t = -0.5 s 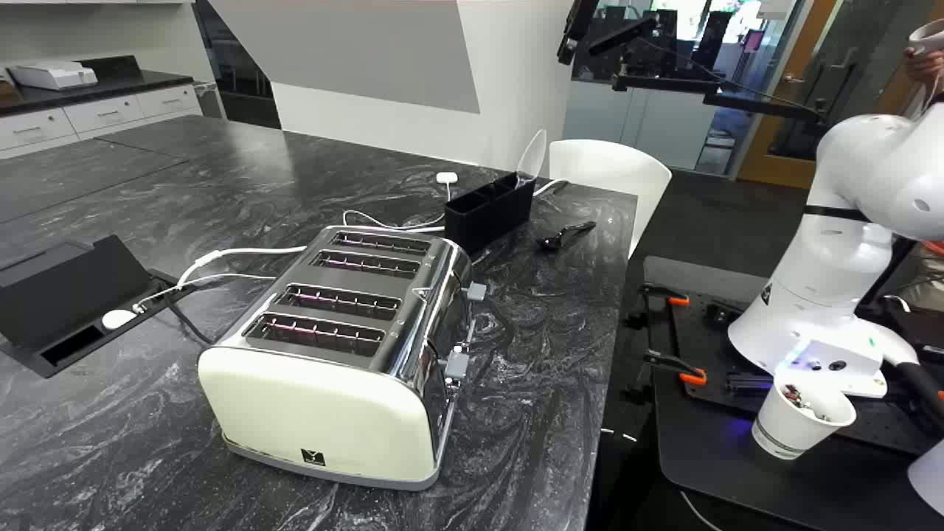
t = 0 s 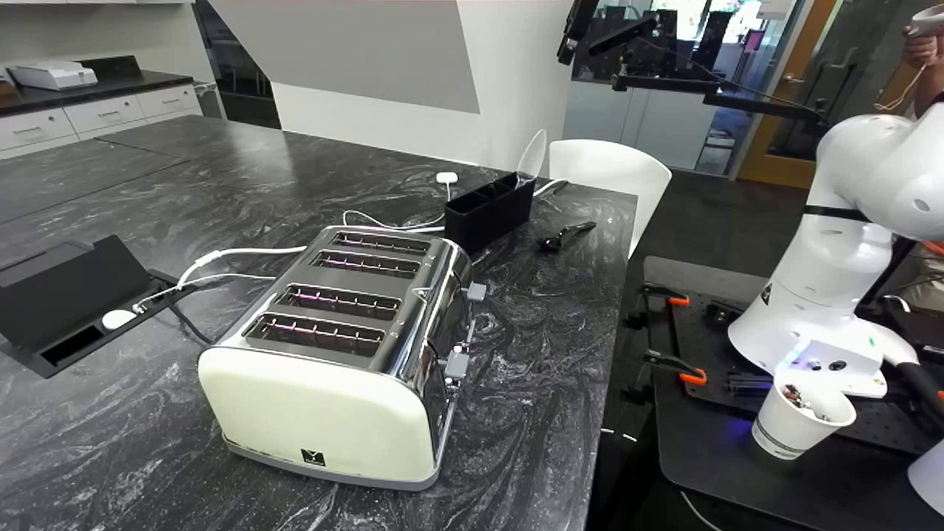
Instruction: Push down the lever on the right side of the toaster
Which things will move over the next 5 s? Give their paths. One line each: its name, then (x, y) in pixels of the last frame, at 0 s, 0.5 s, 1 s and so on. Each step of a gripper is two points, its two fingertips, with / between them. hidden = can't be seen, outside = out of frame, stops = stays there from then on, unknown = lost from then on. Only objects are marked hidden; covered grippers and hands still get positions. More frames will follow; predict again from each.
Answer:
gripper: (560, 57)/(563, 63) (547, 69)/(552, 78) (532, 111)/(534, 127) (526, 156)/(530, 181) (520, 187)/(530, 218) (519, 200)/(524, 221) (508, 222)/(508, 225) (486, 247)/(486, 247) (480, 273)/(480, 273) (474, 290)/(474, 291) (471, 307)/(471, 308)

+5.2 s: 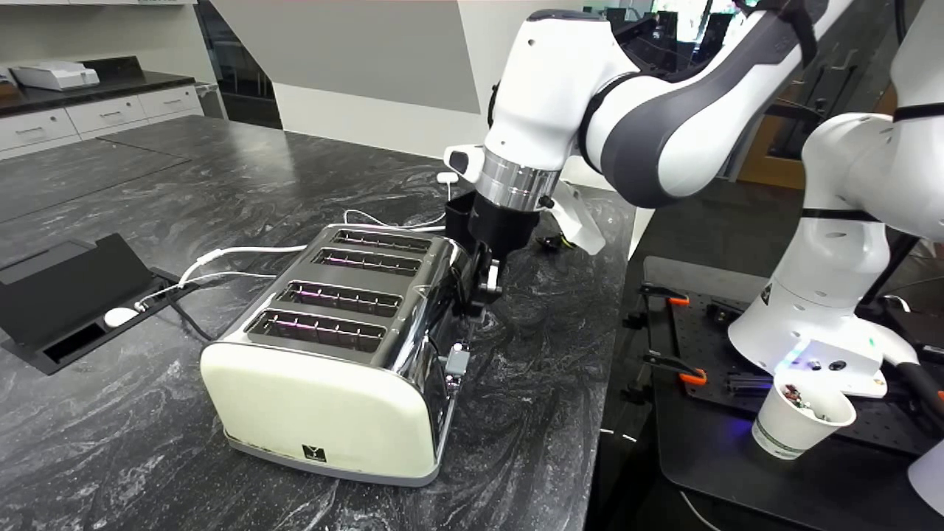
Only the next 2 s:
gripper: (471, 311)/(471, 312) (471, 317)/(471, 317) (471, 317)/(471, 318) (469, 261)/(469, 262) (504, 174)/(504, 174)

